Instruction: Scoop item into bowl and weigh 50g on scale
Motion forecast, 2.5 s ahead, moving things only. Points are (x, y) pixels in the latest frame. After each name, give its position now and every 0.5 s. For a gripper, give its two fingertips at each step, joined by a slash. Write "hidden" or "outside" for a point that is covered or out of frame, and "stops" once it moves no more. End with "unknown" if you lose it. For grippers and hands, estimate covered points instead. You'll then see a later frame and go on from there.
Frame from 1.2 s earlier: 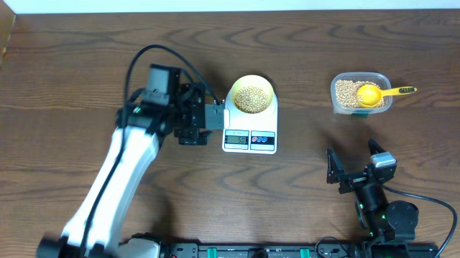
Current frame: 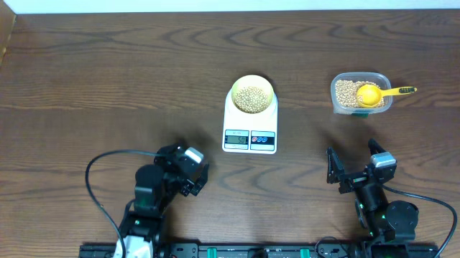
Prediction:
robot's left gripper: (180, 143)/(207, 164) (159, 144)/(192, 157) (134, 142)/(172, 148) stops

